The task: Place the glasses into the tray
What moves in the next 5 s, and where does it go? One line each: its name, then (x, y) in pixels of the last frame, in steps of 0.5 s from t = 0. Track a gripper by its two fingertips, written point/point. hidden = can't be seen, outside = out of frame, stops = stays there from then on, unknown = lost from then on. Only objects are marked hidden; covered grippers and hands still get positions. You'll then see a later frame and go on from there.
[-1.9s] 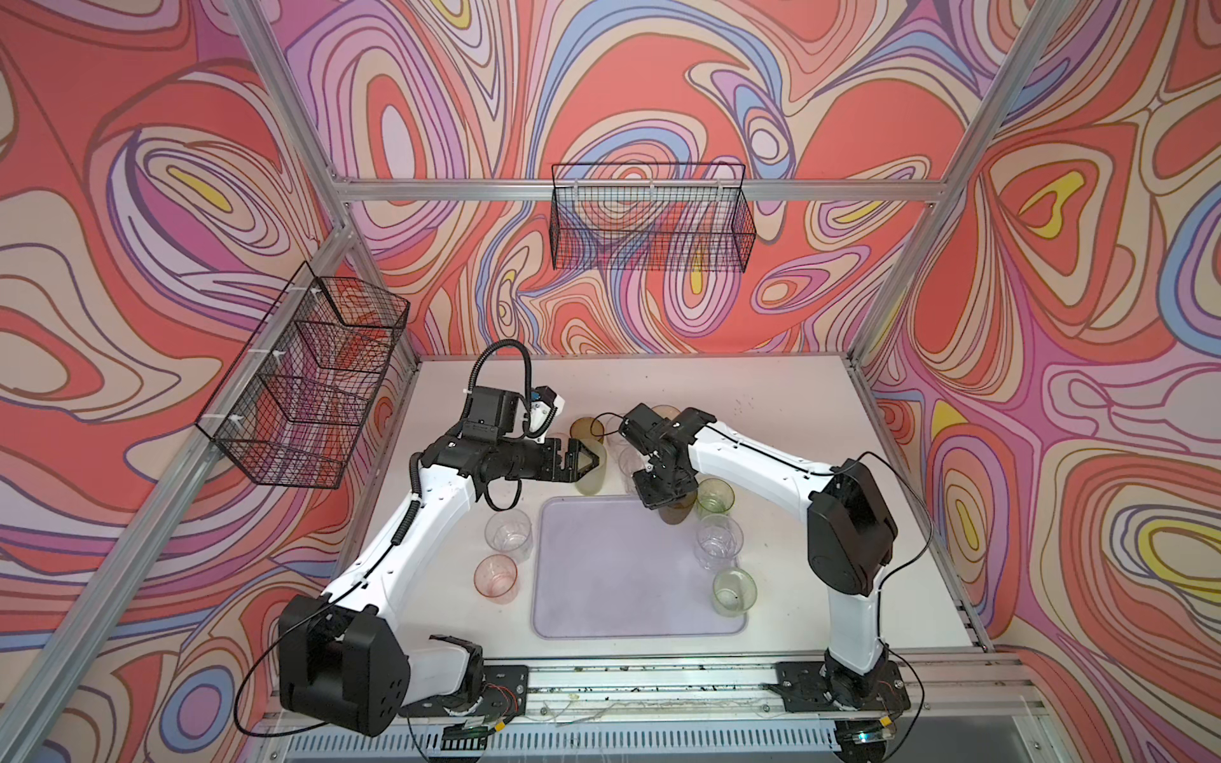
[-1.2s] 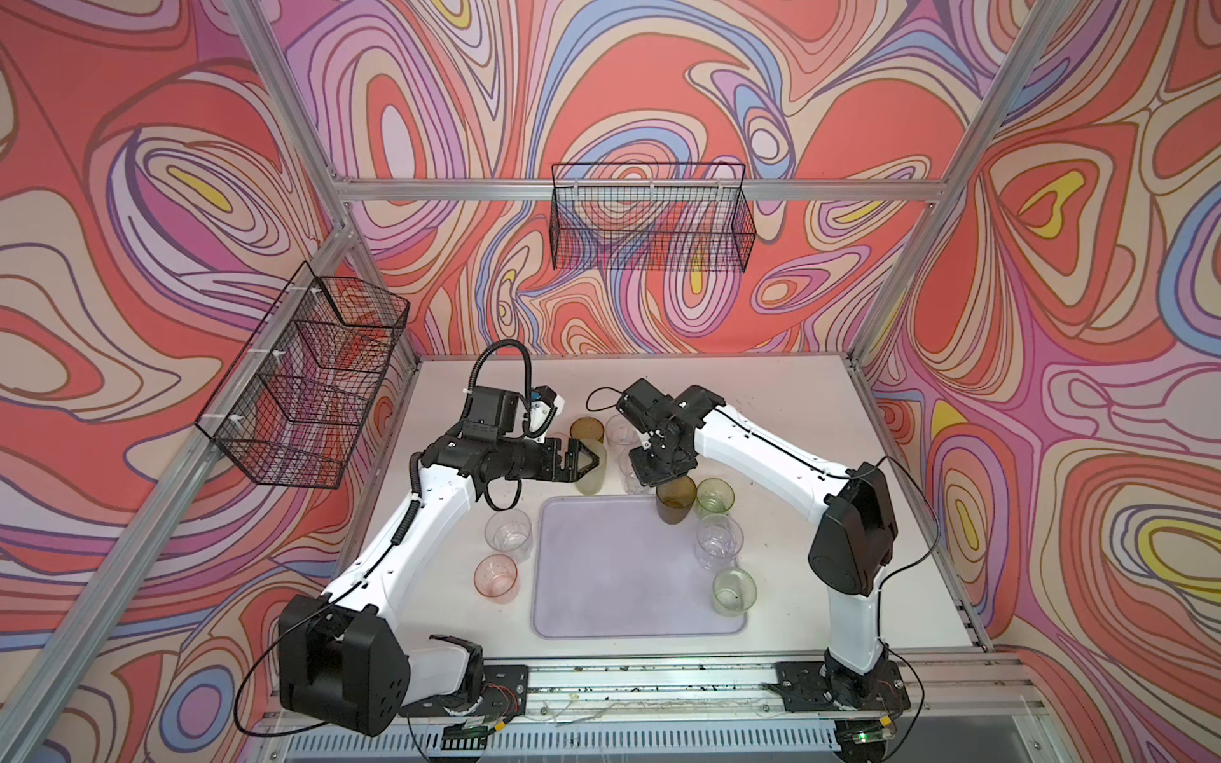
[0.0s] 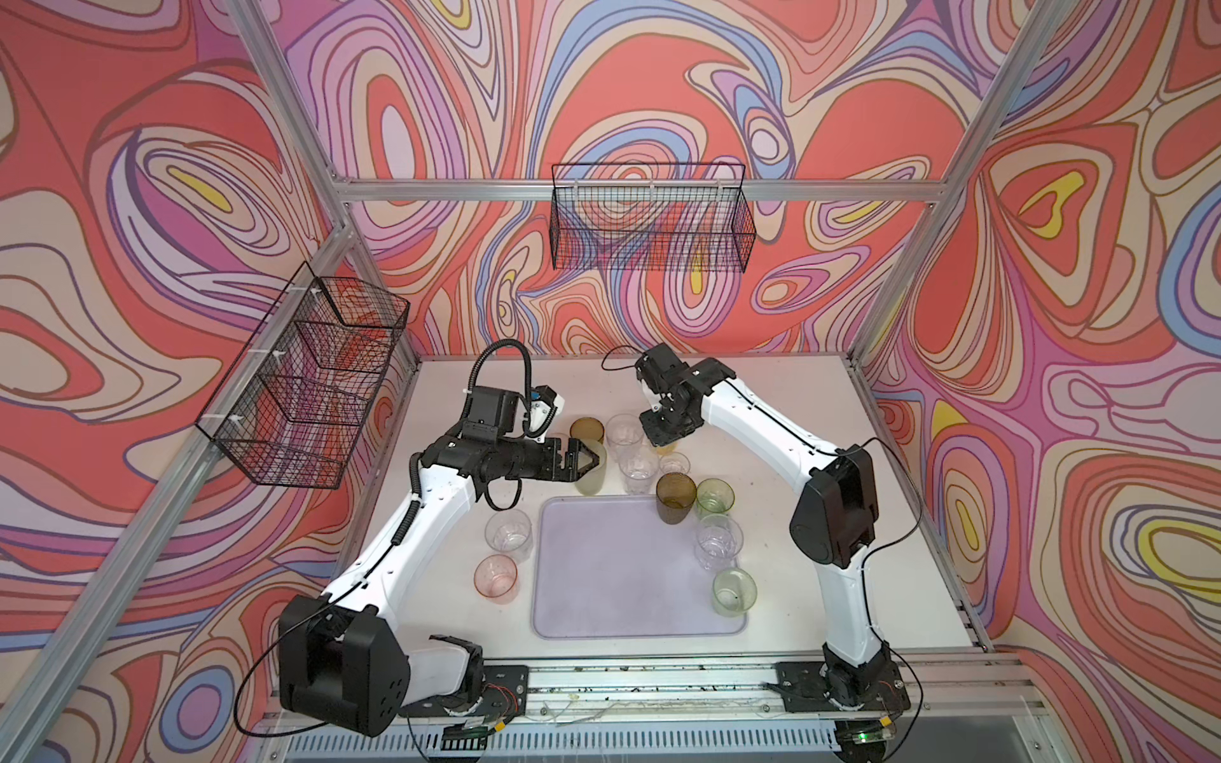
amber glass: (664, 431) (664, 431) (664, 431) (666, 431) (672, 433) (675, 433) (688, 425) (700, 422) (704, 431) (698, 458) (683, 496)
robot's right gripper: (657, 436)/(666, 432) (652, 431)/(660, 427) (649, 435)/(657, 431) (652, 433)/(656, 431) (656, 431)/(656, 431) (661, 431)/(661, 431) (671, 421)/(671, 421) (683, 417)/(683, 417) (685, 425)/(685, 425) (677, 454)/(677, 454) (662, 486)/(662, 486)

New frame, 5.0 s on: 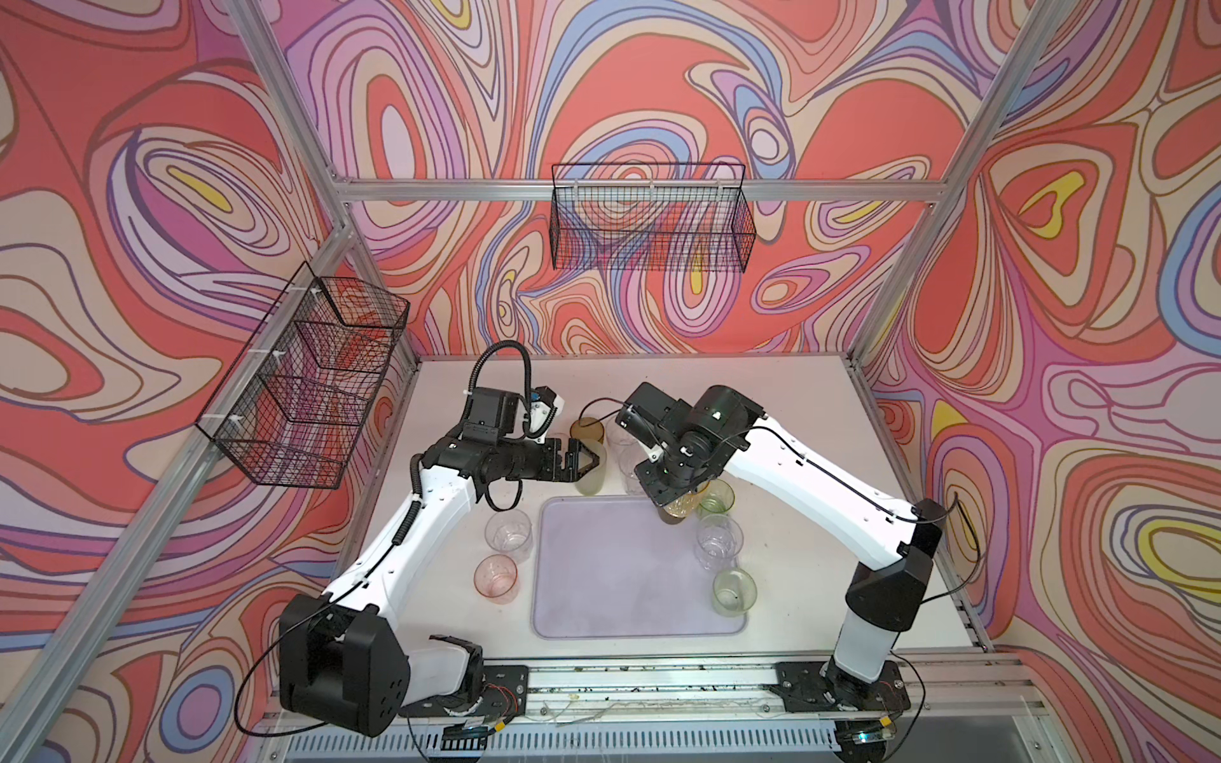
amber glass: (683, 496) (674, 523) (669, 534) stops
robot's right gripper: (662, 486)/(662, 486) (655, 517)/(655, 517) (649, 530)/(649, 530) (649, 539)/(649, 539) (649, 540)/(649, 540) (652, 541)/(652, 541) (653, 543)/(653, 543) (653, 545)/(653, 545) (653, 547)/(656, 545) (645, 537)/(657, 529) (649, 496)/(664, 488)

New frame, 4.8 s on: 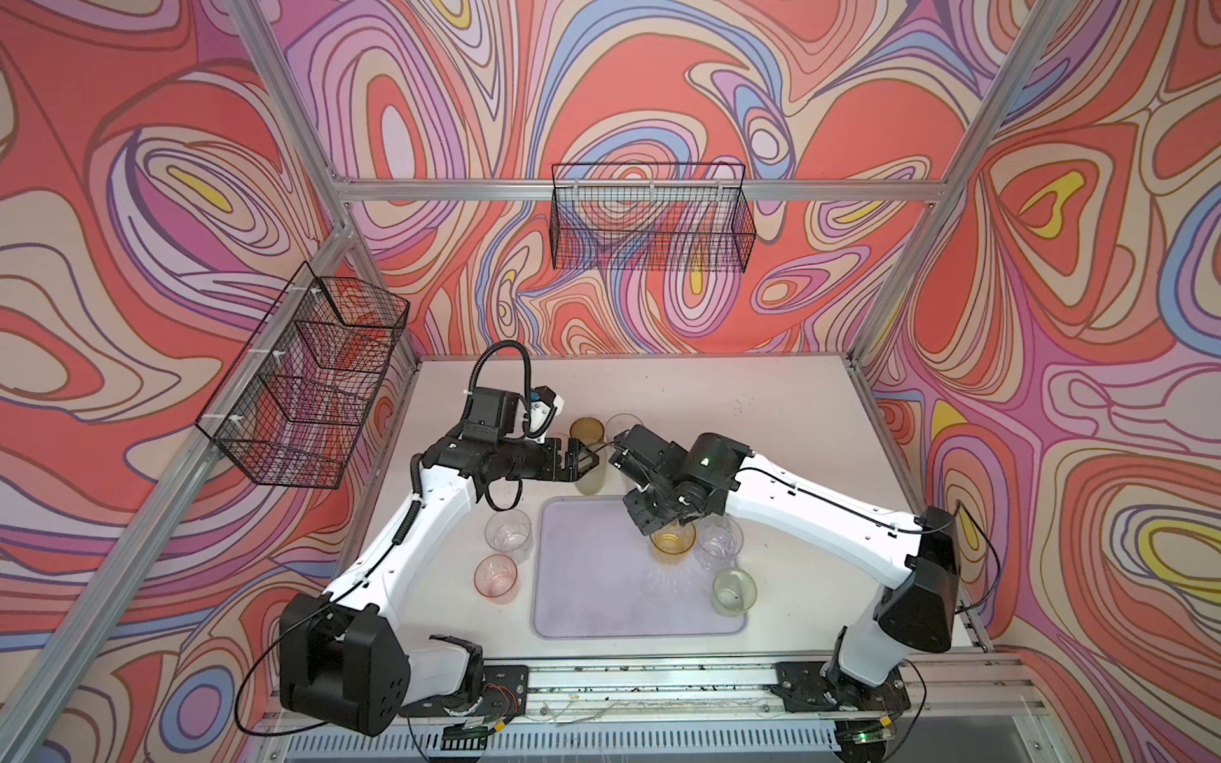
small clear glass: hidden hidden (674, 467) (674, 467) (674, 467) (674, 467) (674, 464) (679, 456) (691, 450) (707, 452) (717, 466)
robot's right gripper: (640, 512)/(653, 504) (664, 475)/(679, 468) (673, 462)/(688, 457) (681, 454)/(695, 450) (682, 454)/(694, 451) (681, 458)/(690, 456) (684, 458)/(685, 457) (693, 453)/(693, 453) (708, 437)/(708, 437) (725, 438)/(725, 438) (738, 455)/(738, 455)

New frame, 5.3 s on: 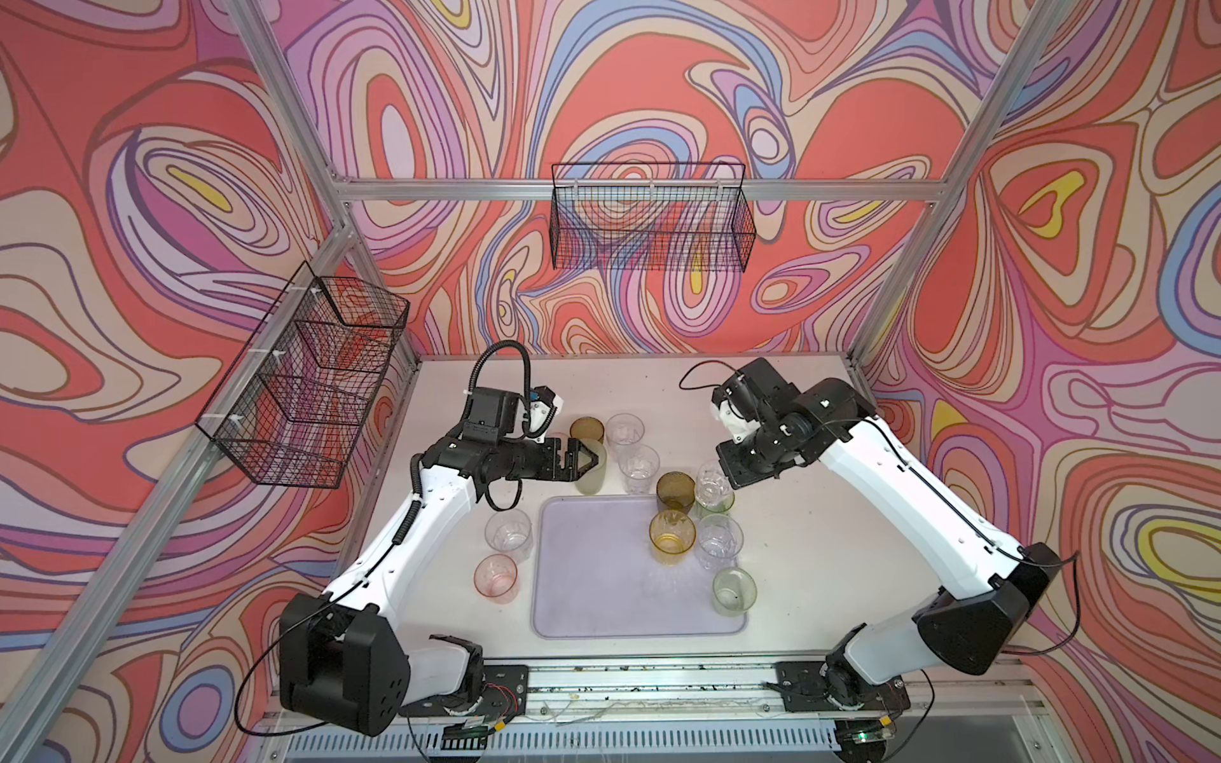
small clear glass: (715, 486) (702, 523) (694, 557) (691, 576) (687, 595) stops
robot's right gripper: (730, 474)/(730, 474) (718, 513)/(718, 513) (710, 548)/(710, 548) (703, 568)/(703, 568) (698, 580)/(698, 580) stops

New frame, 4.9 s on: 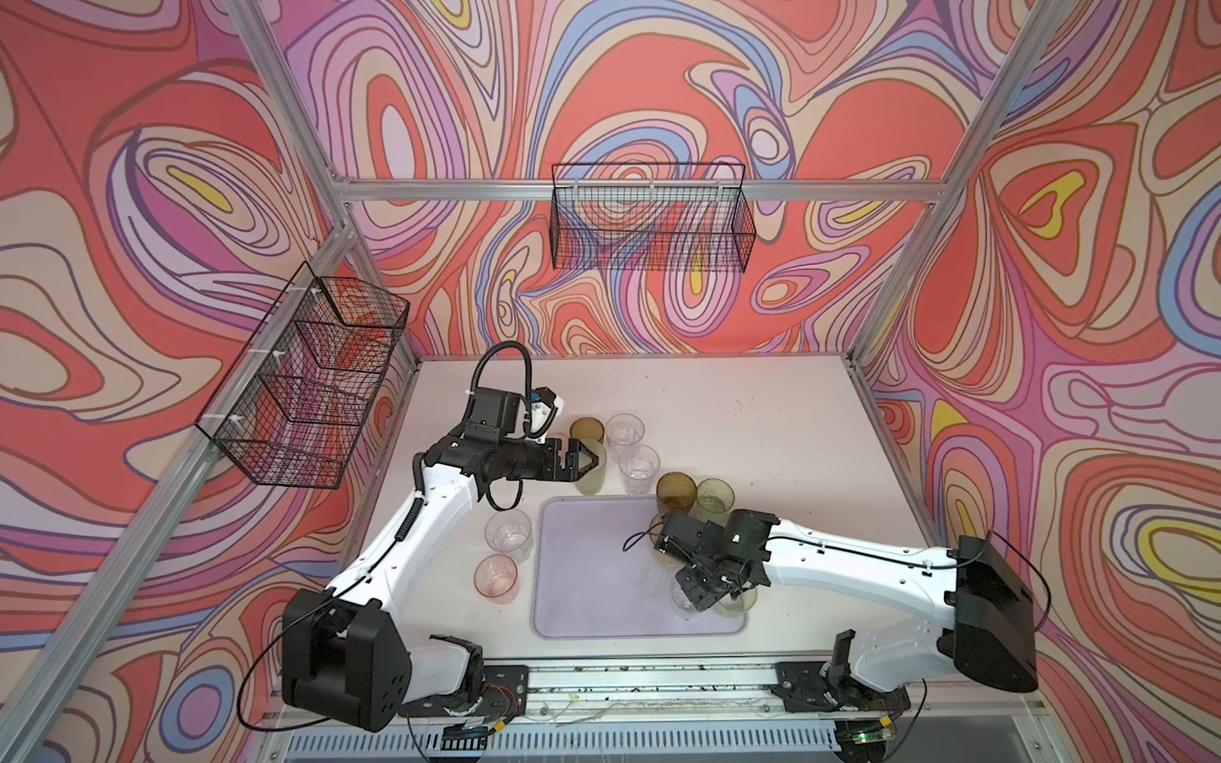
robot's left gripper: (562, 461)/(597, 461) (559, 462)/(595, 462) (558, 461)/(594, 461) (560, 451)/(596, 452) (574, 444)/(613, 449) (586, 447)/(619, 452) (594, 428)/(618, 434) (608, 412)/(623, 417) stops
robot's right gripper: (699, 586)/(704, 582) (692, 566)/(702, 559) (682, 537)/(697, 528) (677, 518)/(698, 508) (689, 497)/(720, 487) (685, 490)/(730, 477) (680, 495)/(720, 483) (681, 496)/(719, 485) stops

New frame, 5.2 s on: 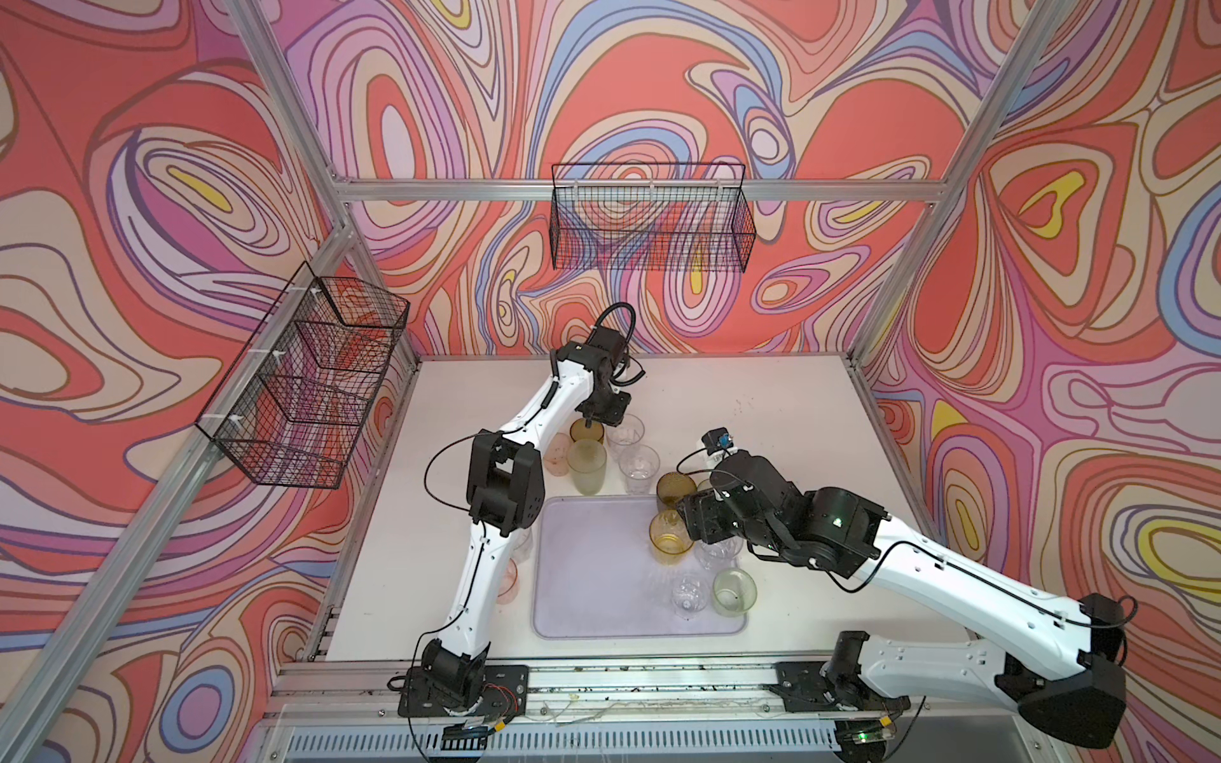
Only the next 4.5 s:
tall clear glass: (624, 437) (624, 437) (625, 435) (627, 431) (627, 422) (626, 409) (624, 402) (614, 415) (596, 446) (586, 475)
robot's left gripper: (607, 419)/(620, 423) (608, 420)/(619, 424) (611, 421)/(617, 423) (614, 422)/(616, 422) (613, 412)/(615, 413) (609, 398)/(611, 399) (603, 393)/(606, 393) (592, 402)/(595, 402) (567, 436)/(570, 436) (560, 468)/(562, 468)

